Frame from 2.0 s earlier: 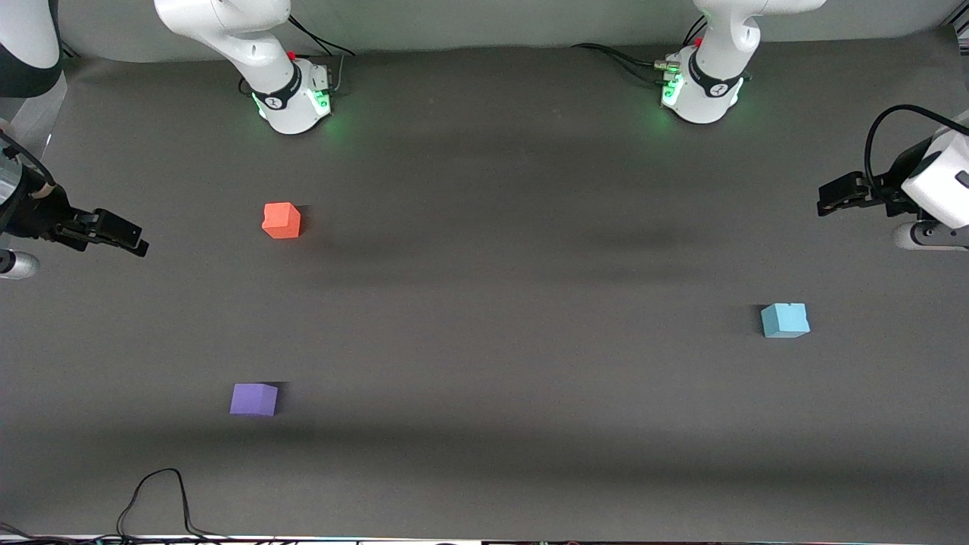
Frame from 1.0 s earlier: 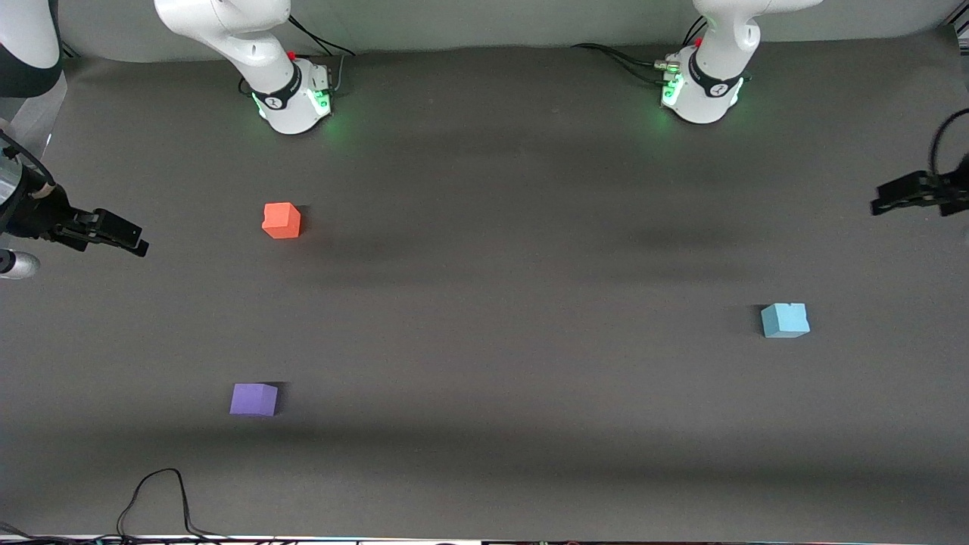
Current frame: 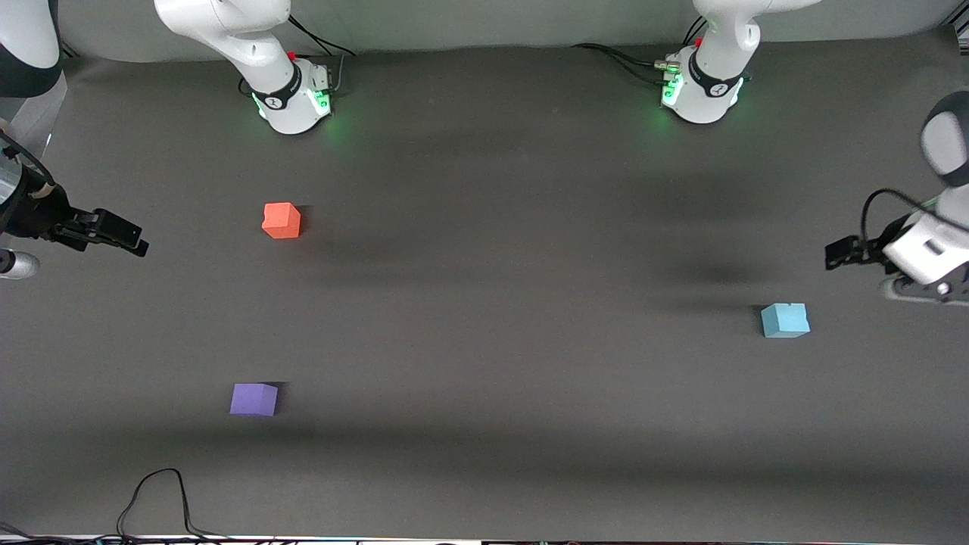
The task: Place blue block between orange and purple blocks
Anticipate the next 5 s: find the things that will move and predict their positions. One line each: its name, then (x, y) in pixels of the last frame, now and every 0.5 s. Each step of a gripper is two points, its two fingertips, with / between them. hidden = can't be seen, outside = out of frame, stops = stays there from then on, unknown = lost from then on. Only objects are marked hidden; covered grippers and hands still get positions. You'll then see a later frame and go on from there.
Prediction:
light blue block: (784, 319) (784, 319) (784, 319) (784, 319) (785, 322) (767, 319) (726, 308) (552, 264) (480, 266) stops
robot's left gripper: (831, 264)/(886, 268) (793, 306)/(841, 310) (781, 312)/(827, 317) (769, 318)/(812, 322) (773, 323)/(799, 324) (787, 327)/(814, 328) (720, 309)/(750, 308) (523, 268)/(550, 265) (468, 266)/(491, 266) (457, 268)/(494, 269) (497, 275)/(543, 273)
robot's right gripper: (88, 246)/(143, 251) (88, 246)/(143, 251) (88, 246)/(143, 251) (88, 246)/(143, 251) (88, 246)/(143, 251) (88, 246)/(143, 251) (88, 246)/(143, 251) (88, 246)/(143, 251) (85, 247)/(141, 251) (121, 254)/(177, 256) (211, 254)/(264, 250)

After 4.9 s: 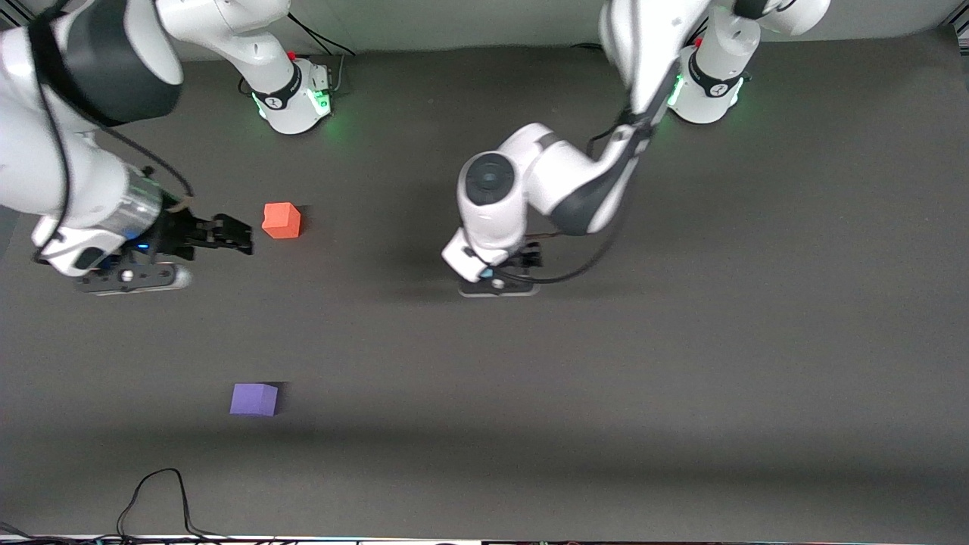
light blue block: (478, 266) (478, 266) (478, 266) (478, 266) (478, 266) (475, 269) (463, 273) (360, 296) (274, 307) stops
robot's left gripper: (479, 272)/(523, 270) (663, 294)/(715, 291) (794, 267)/(850, 266) (821, 241)/(880, 241) (816, 228)/(877, 229) stops
robot's right gripper: (195, 254)/(249, 249) (314, 255)/(366, 251) (439, 255)/(484, 251) (457, 268)/(497, 265) (452, 268)/(491, 267) (462, 268)/(488, 268) (450, 273)/(475, 274) (337, 294)/(364, 296) (255, 311)/(281, 311) (260, 305)/(281, 303) (253, 305)/(285, 303)

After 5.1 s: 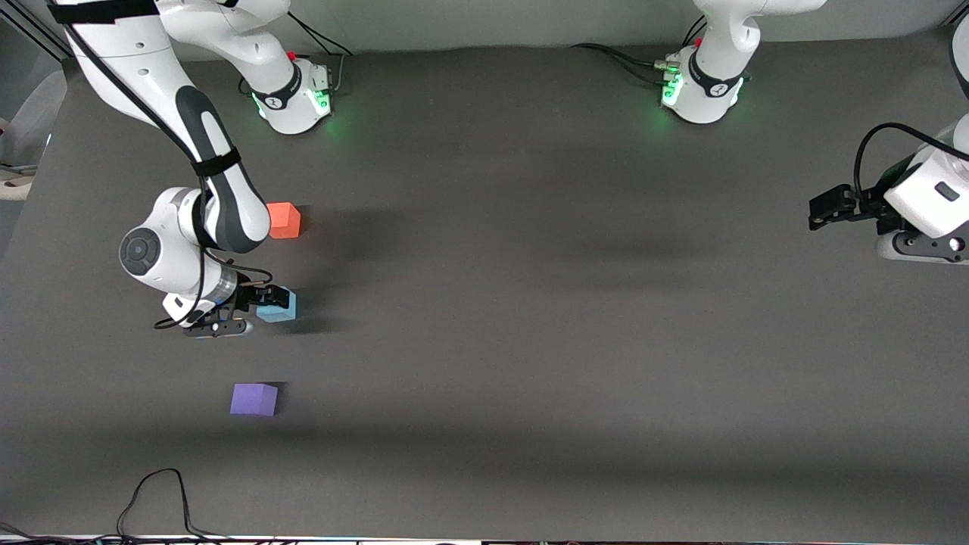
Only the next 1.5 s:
robot's right gripper: (247, 307)/(284, 304) (216, 307)/(255, 303) (154, 270)/(200, 260) (82, 224)/(137, 211)

